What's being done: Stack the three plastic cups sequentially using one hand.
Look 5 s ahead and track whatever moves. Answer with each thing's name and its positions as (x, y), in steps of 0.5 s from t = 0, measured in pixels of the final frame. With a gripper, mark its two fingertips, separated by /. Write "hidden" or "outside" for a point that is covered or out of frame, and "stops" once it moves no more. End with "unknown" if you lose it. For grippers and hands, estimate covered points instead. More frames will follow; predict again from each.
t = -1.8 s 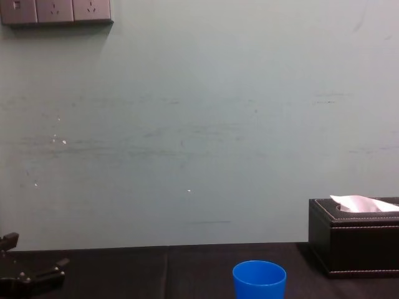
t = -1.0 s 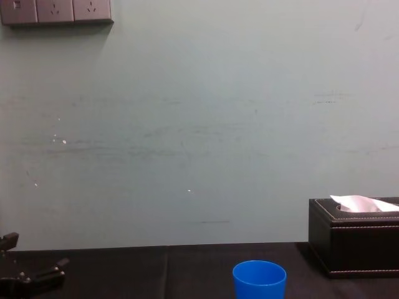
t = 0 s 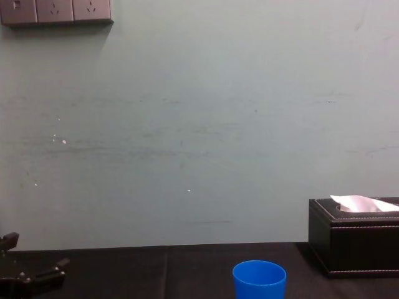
purple plastic cup: hidden hidden hidden hidden hidden hidden hidden (363, 256) (332, 241) (300, 227) (286, 225)
right gripper: outside outside outside outside outside outside outside (367, 265)/(381, 233) (329, 247)/(345, 220) (291, 229)/(309, 206) (275, 226)/(294, 206)

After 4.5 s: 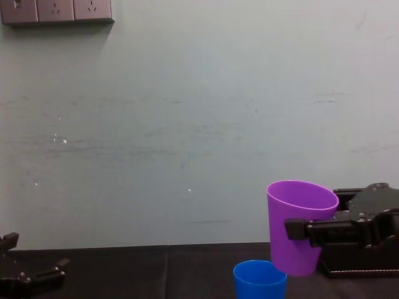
purple plastic cup: (300, 227) (286, 225) (273, 225) (267, 232) (265, 237) (267, 241) (268, 243) (268, 243) (265, 265) (261, 288) (261, 288)
right gripper: (291, 229)/(309, 206) (275, 226)/(294, 206) (262, 225)/(281, 207) (256, 231)/(275, 213) (254, 236)/(273, 217) (256, 240)/(275, 221) (257, 241)/(276, 222) (256, 242)/(277, 221) (255, 243)/(280, 219) (254, 244)/(283, 217) (257, 238)/(286, 212)

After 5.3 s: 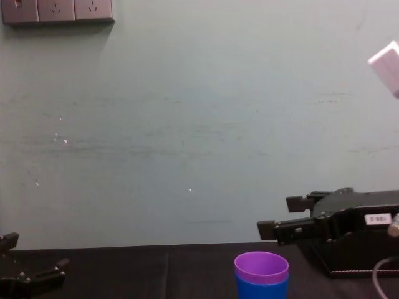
right gripper: (261, 230)/(290, 204) (323, 237)/(343, 204) (377, 269)/(385, 235) outside outside outside outside outside outside outside outside

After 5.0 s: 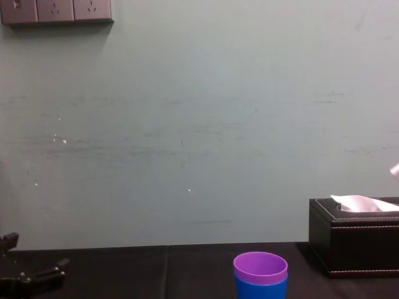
yellow-green plastic cup: hidden hidden hidden hidden (310, 277) (304, 237) (287, 217) (275, 218) (268, 222) (264, 226) (265, 231)
right gripper: outside outside outside outside (299, 280)/(320, 252) (291, 236)/(313, 215) (273, 213)/(295, 197) (260, 215)/(281, 200) (253, 218)/(275, 204) (250, 222)/(271, 208) (250, 227)/(271, 212)

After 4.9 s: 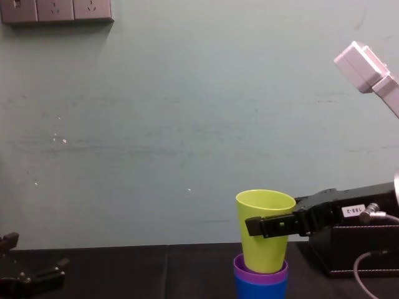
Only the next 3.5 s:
yellow-green plastic cup: (265, 230) (265, 234) (262, 263) (261, 280) stops
right gripper: (250, 227)/(271, 212) (250, 230)/(271, 215) (248, 231)/(276, 213) (247, 231)/(279, 211) (246, 229)/(278, 209) (288, 218)/(321, 197) (341, 204)/(375, 184) (373, 239)/(395, 215)

